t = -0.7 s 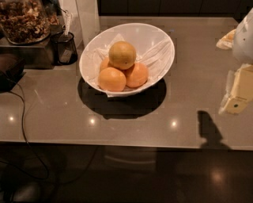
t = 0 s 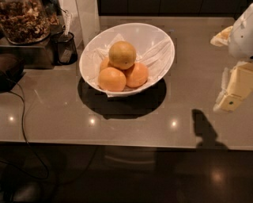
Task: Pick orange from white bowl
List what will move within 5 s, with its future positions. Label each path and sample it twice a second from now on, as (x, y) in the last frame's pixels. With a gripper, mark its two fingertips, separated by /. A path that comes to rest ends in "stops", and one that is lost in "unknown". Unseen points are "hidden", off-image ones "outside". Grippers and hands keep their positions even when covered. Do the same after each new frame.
robot gripper: (215, 110)/(211, 42) (198, 100)/(194, 35) (181, 90)/(176, 28) (167, 83)/(164, 28) (157, 79)/(155, 30) (150, 78)/(149, 33) (141, 75)/(140, 35) (132, 72)/(131, 37) (128, 73)/(126, 39) (123, 73)/(122, 42) (119, 70)/(120, 44)

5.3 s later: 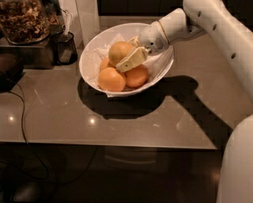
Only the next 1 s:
yellowish orange: (122, 55) (123, 54) (126, 50)
robot gripper: (118, 69)/(121, 46) (119, 68)/(121, 45) (122, 67)/(124, 40)

